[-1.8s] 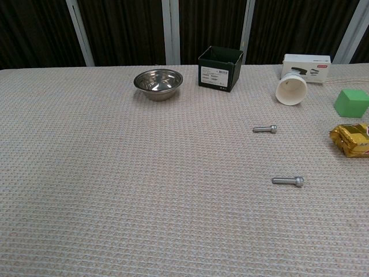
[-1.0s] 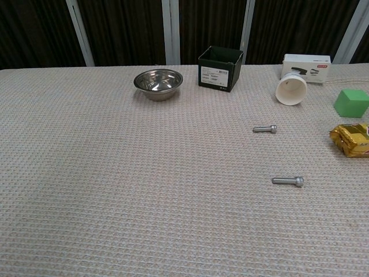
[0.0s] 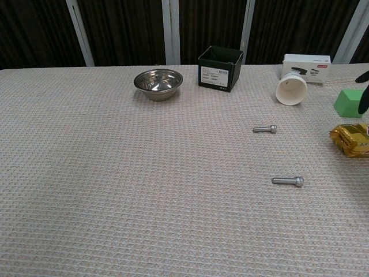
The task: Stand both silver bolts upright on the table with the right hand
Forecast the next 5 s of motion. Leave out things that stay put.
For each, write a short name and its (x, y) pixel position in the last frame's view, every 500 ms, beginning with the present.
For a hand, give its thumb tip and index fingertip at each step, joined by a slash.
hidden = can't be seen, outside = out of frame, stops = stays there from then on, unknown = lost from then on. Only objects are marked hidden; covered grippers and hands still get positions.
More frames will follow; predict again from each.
silver bolt: (289, 181) (289, 181) (289, 181) (289, 181) (289, 181) (289, 182) (290, 182) (293, 182) (296, 182) (288, 173) (290, 167)
five-fingered robot hand: (368, 141)/(361, 113) (323, 159)/(310, 141) (303, 171)/(295, 156) (297, 182)/(291, 169) (286, 187)/(282, 175) (278, 186)/(276, 176) (278, 186)/(277, 178) (280, 186)/(280, 178) (283, 186)/(283, 178) (281, 174)/(281, 164) (288, 166)/(288, 159)

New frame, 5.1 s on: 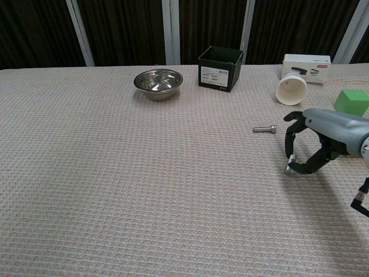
silver bolt: (290, 166) (292, 166) (306, 159) (325, 165) (332, 171) (333, 174) (336, 176) stops
five-fingered robot hand: (289, 165)/(289, 158) (292, 166)/(291, 158) (306, 158)/(305, 151) (325, 164)/(324, 157) (333, 169)/(331, 162) (335, 172)/(333, 166) (337, 173)/(335, 167) (339, 180)/(330, 160) (333, 148)/(319, 120) (295, 131)/(283, 105) (264, 128)/(258, 104)

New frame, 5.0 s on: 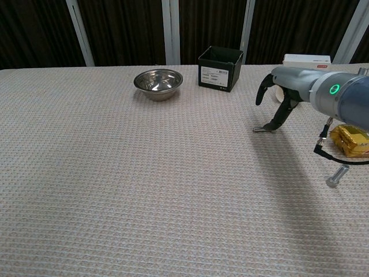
silver bolt: (266, 129) (266, 129) (266, 129) (266, 129) (266, 129) (266, 130) (266, 130) (266, 131) (261, 129) (261, 123) (265, 119)
five-fingered robot hand: (264, 128)/(258, 104) (254, 130)/(251, 113) (254, 130)/(252, 117) (256, 132)/(257, 122) (258, 134)/(259, 124) (258, 135)/(260, 126) (258, 135)/(261, 128) (258, 136)/(261, 128) (253, 132)/(256, 125) (257, 123)/(260, 117) (262, 119)/(265, 112)

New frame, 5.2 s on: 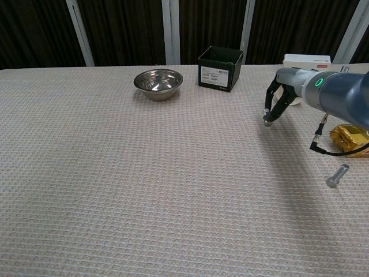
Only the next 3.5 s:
silver bolt: (267, 118) (270, 120) (274, 122) (276, 124) stops
five-fingered robot hand: (264, 118)/(268, 111) (267, 120)/(270, 113) (270, 122)/(274, 115) (273, 123)/(275, 115) (276, 111)/(273, 95) (314, 95)/(303, 58) (367, 99)/(349, 48) outside

